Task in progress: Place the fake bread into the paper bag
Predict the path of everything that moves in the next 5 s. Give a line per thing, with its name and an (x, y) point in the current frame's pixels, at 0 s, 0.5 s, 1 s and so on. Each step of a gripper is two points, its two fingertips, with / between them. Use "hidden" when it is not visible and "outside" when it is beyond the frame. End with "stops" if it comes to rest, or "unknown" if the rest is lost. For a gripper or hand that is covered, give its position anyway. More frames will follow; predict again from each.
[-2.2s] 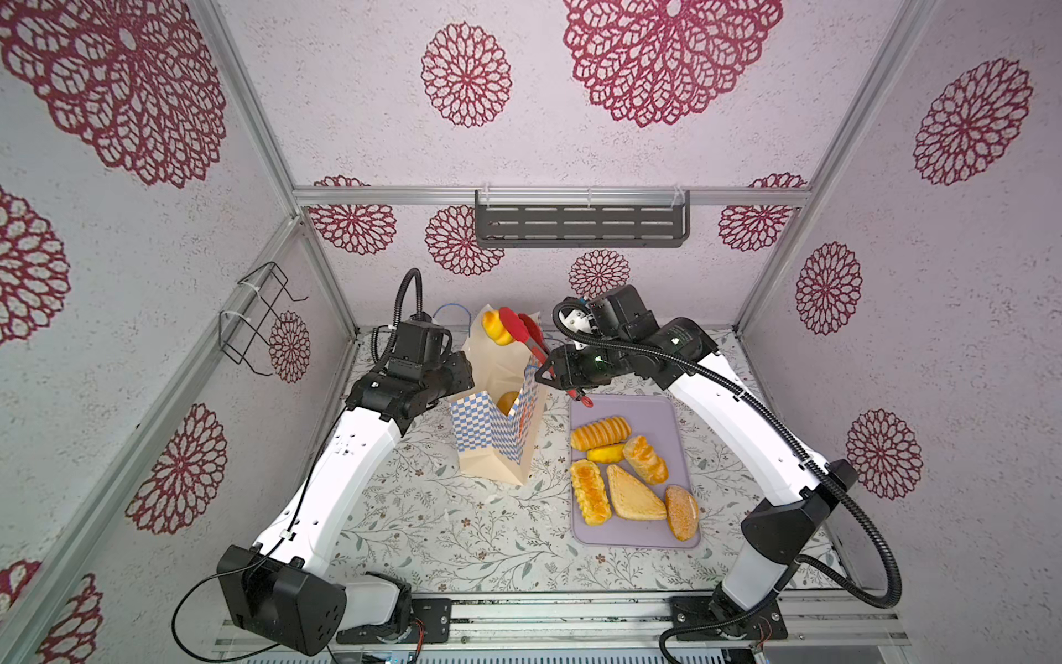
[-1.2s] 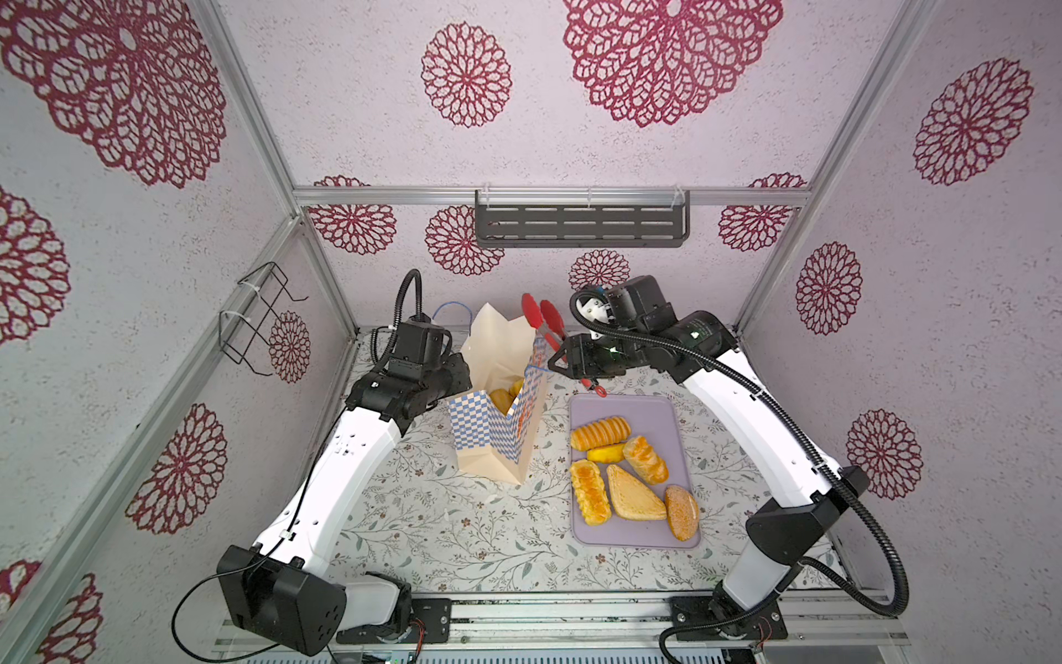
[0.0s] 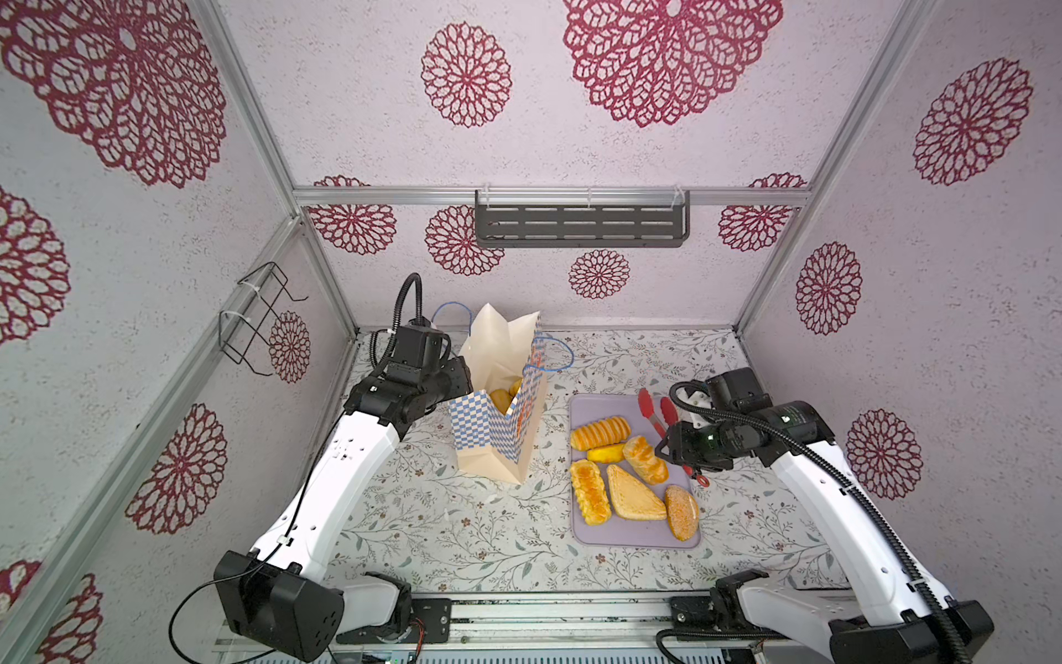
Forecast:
red tongs: (670, 432) (679, 457) (672, 483) (637, 518) stops
robot's left gripper: (441, 380)/(468, 372) (444, 382)/(471, 374) (445, 379)/(473, 371) (446, 381)/(473, 373) (440, 381)/(473, 372) (419, 393)/(464, 378) stops
robot's right gripper: (657, 452)/(678, 457) (667, 479)/(693, 485) (661, 495)/(691, 505) (655, 491)/(681, 501) (652, 482)/(677, 492) (621, 542)/(649, 549) (607, 539)/(639, 549) stops

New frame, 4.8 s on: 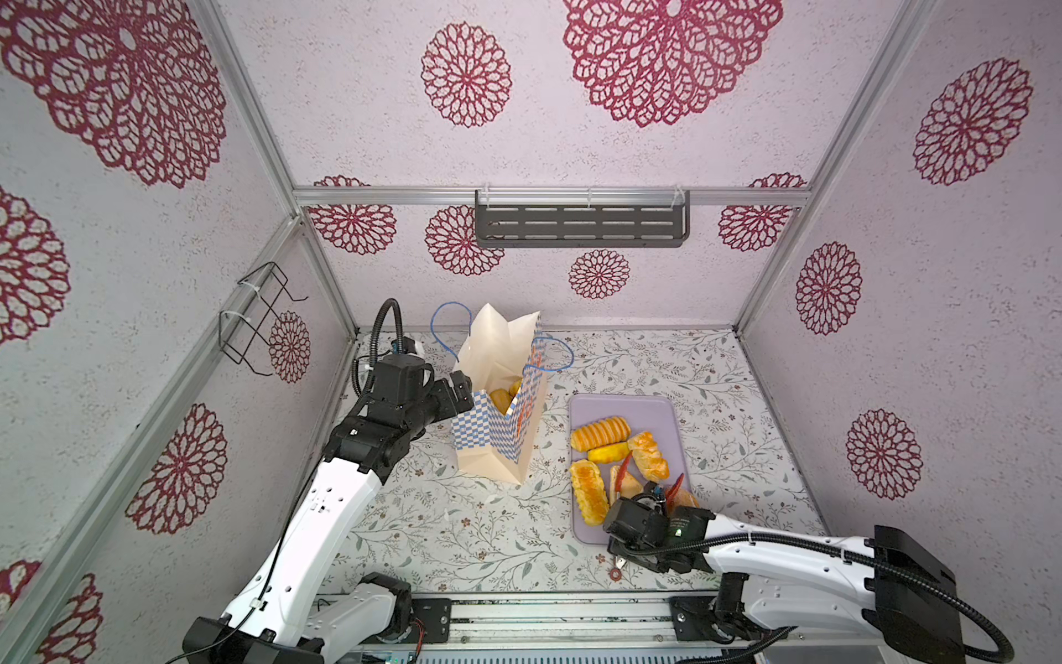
red tongs: (639, 518) (638, 515) (651, 503) (664, 491) (664, 420) (650, 348) (639, 312) (632, 297) (625, 283) stops
short toasted pastry: (649, 456) (649, 456) (646, 453) (644, 450) (662, 448) (671, 447) stops
robot's left gripper: (426, 396)/(469, 382) (425, 395)/(468, 381) (424, 394)/(467, 380) (417, 382)/(462, 368) (448, 340)/(497, 332) (572, 342)/(606, 338) (609, 305)/(636, 308) (612, 294)/(634, 294) (625, 282)/(636, 283) (628, 280)/(631, 280) (626, 299)/(630, 297)
robot's right gripper: (613, 538)/(637, 549) (618, 539)/(638, 548) (633, 528)/(649, 535) (658, 502)/(671, 509) (669, 436)/(680, 440) (646, 373)/(655, 376) (636, 321)/(638, 326) (638, 308)/(638, 313) (633, 309)/(632, 314) (633, 308)/(631, 314) (629, 322)/(634, 326)

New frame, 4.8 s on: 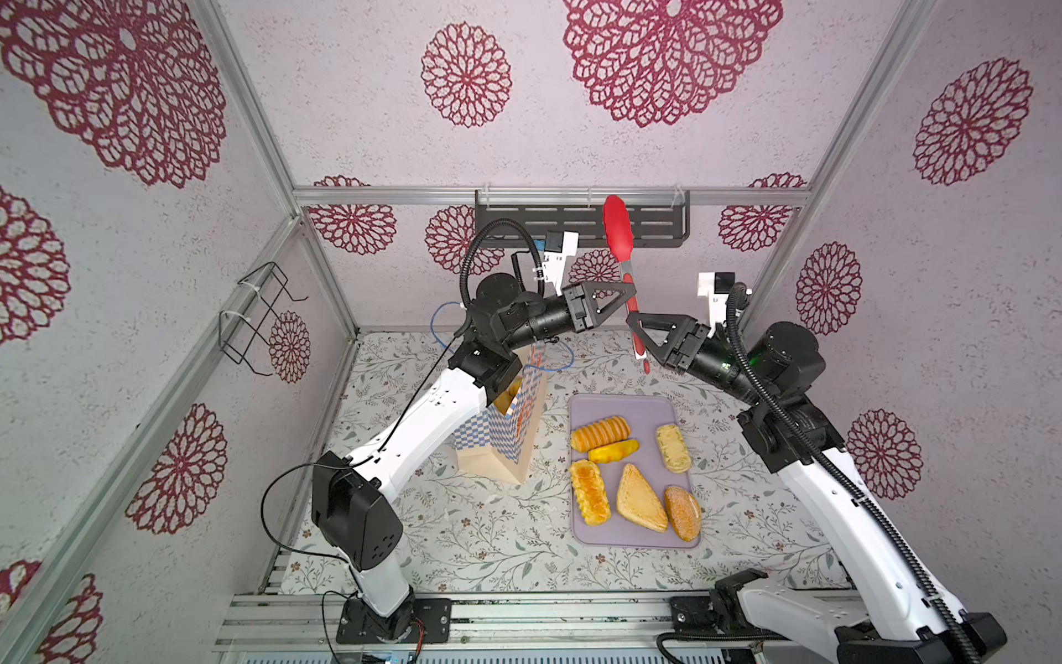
red tongs: (629, 279) (628, 288) (627, 297) (629, 301) (650, 334) (687, 401) (696, 440) (691, 448) (684, 451) stops
robot's left gripper: (628, 288)/(632, 287) (628, 303)/(631, 301) (628, 306)/(631, 303) (627, 307)/(630, 304) (558, 304)/(584, 292) (382, 348)/(435, 330) (399, 379)/(446, 363) (401, 384)/(445, 367) (405, 385)/(447, 368) (411, 387)/(451, 369) (415, 387)/(454, 369)
robot's right gripper: (629, 316)/(632, 323) (615, 334)/(621, 337) (610, 329)/(613, 332) (607, 331)/(608, 333) (630, 344)/(635, 345) (679, 444)/(694, 446) (688, 459)/(712, 462) (683, 467)/(713, 472) (674, 471)/(702, 475) (671, 472)/(696, 475) (674, 470)/(693, 472)

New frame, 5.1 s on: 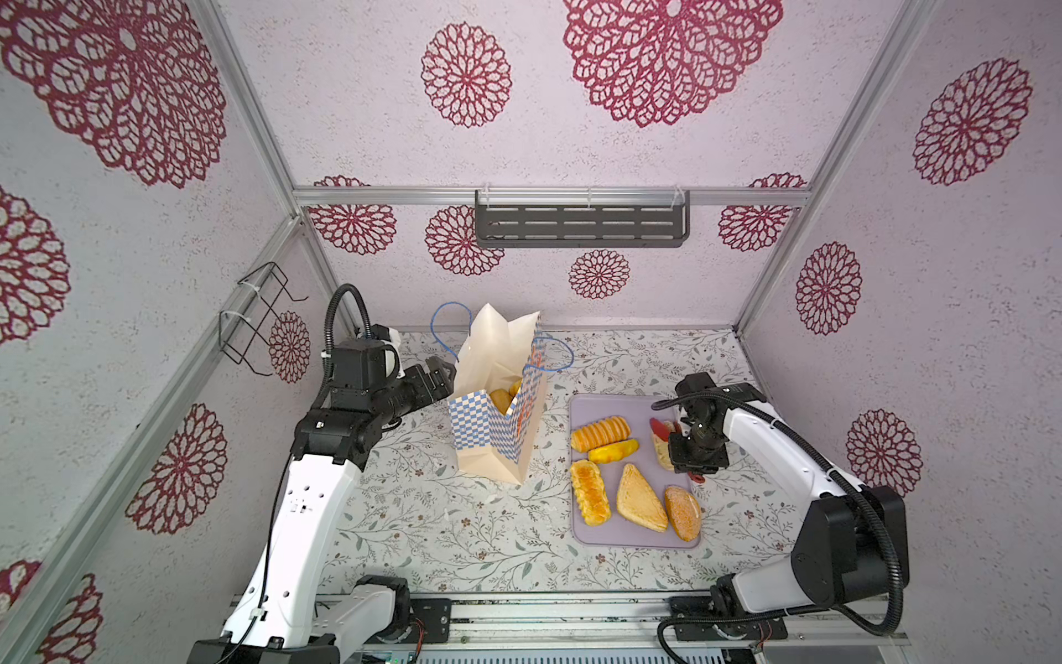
red tongs: (677, 450) (682, 432) (648, 333) (562, 327) (537, 340) (537, 343) (550, 334) (631, 365) (667, 429) (666, 465) (662, 490)
short toasted pastry: (667, 445) (664, 423) (621, 312) (532, 309) (509, 328) (507, 367) (513, 393) stops
robot's left gripper: (416, 387)/(455, 369) (420, 383)/(458, 365) (433, 378)/(468, 364) (444, 377)/(465, 369) (454, 376)/(460, 373) (457, 374)/(460, 373) (457, 374)/(460, 373) (445, 377)/(472, 367) (437, 378)/(472, 364) (432, 388)/(473, 372) (430, 386)/(471, 370)
robot's right gripper: (677, 471)/(692, 472) (681, 452)/(693, 453) (637, 354)/(647, 355) (541, 345)/(549, 346) (532, 371)/(542, 371) (531, 368)/(548, 368) (533, 365)/(549, 365) (645, 370)/(662, 373) (654, 464)/(673, 468) (653, 495)/(673, 500) (650, 511)/(672, 515)

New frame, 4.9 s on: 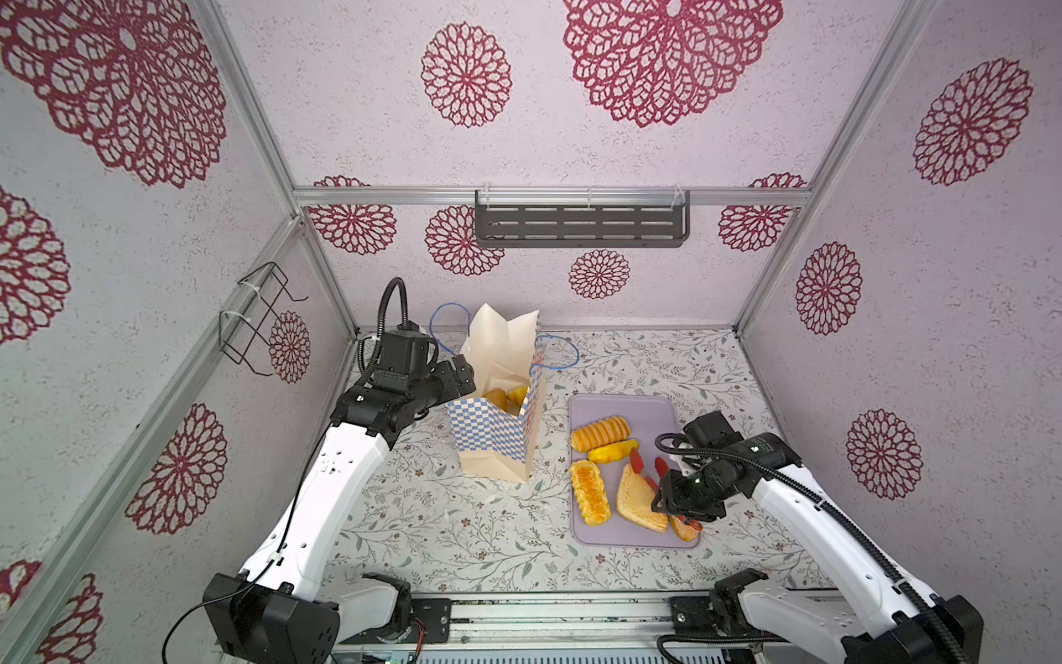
red tongs: (665, 491) (652, 486) (652, 486) (652, 487) (652, 489) (652, 490) (656, 481) (662, 453) (623, 371) (560, 320) (534, 334)
triangular bread: (639, 500) (639, 500) (639, 500) (638, 500) (638, 500) (637, 500) (635, 489) (633, 454) (588, 364) (524, 314) (503, 334)
robot's left gripper: (430, 386)/(472, 370) (430, 392)/(471, 376) (433, 390)/(472, 373) (434, 392)/(473, 375) (433, 391)/(472, 374) (432, 391)/(472, 373) (433, 387)/(472, 370) (436, 384)/(471, 368) (446, 380)/(464, 372) (454, 375)/(461, 372) (454, 374)/(459, 373)
robot's right gripper: (653, 509)/(674, 514) (643, 509)/(664, 511) (647, 510)/(668, 511) (648, 512)/(671, 513) (648, 513)/(670, 513) (649, 515)/(666, 515) (655, 504)/(666, 504) (661, 486)/(672, 487) (637, 395)/(647, 396) (535, 342)/(543, 343) (530, 364)/(541, 364)

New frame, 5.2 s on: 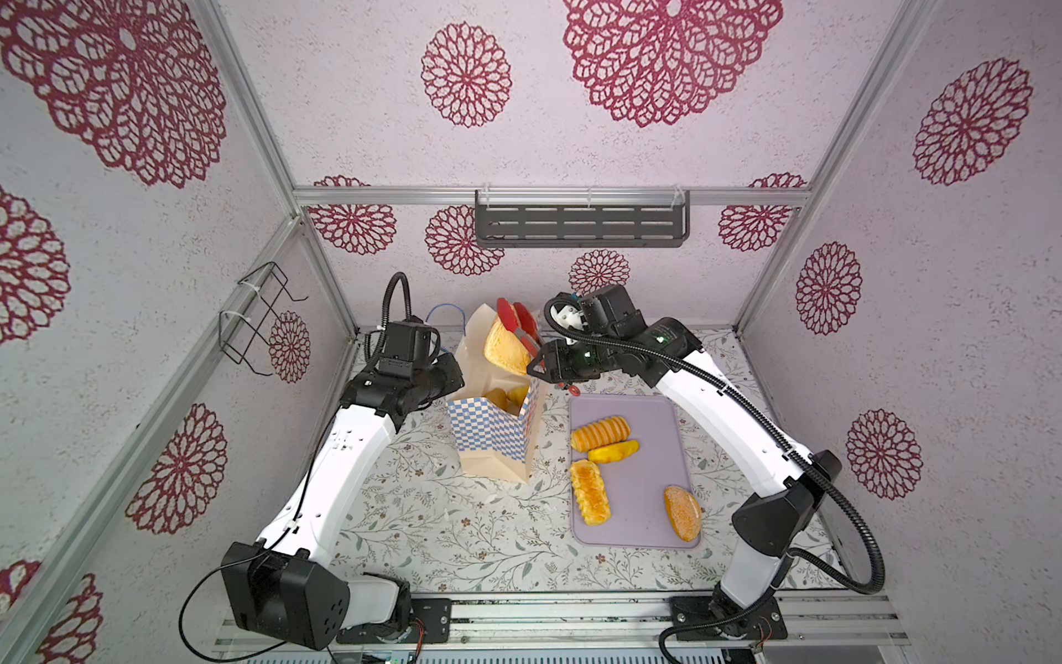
red tongs: (536, 344) (543, 330) (662, 360) (660, 461) (650, 483) (646, 477) (645, 473) (644, 470) (647, 462) (661, 432) (675, 402)
triangular bread: (508, 347) (509, 397) stops
small yellow bread roll: (612, 452) (612, 452) (612, 452) (612, 452) (612, 452) (612, 452) (612, 452) (612, 452) (617, 442) (630, 408) (643, 374)
robot's left gripper: (454, 374)/(459, 373) (454, 374)/(459, 372) (445, 377)/(463, 369) (427, 380)/(465, 366) (423, 385)/(467, 372) (423, 384)/(467, 371) (424, 386)/(468, 372) (425, 387)/(468, 373) (425, 387)/(468, 373) (433, 387)/(467, 377) (446, 385)/(457, 382)
robot's right gripper: (528, 370)/(543, 370) (536, 359)/(552, 358) (644, 390)/(661, 393) (645, 484)/(663, 490) (634, 500)/(653, 510) (628, 492)/(645, 505) (628, 484)/(642, 498) (625, 483)/(637, 494) (640, 485)/(647, 493) (652, 482)/(659, 489) (667, 452)/(674, 458)

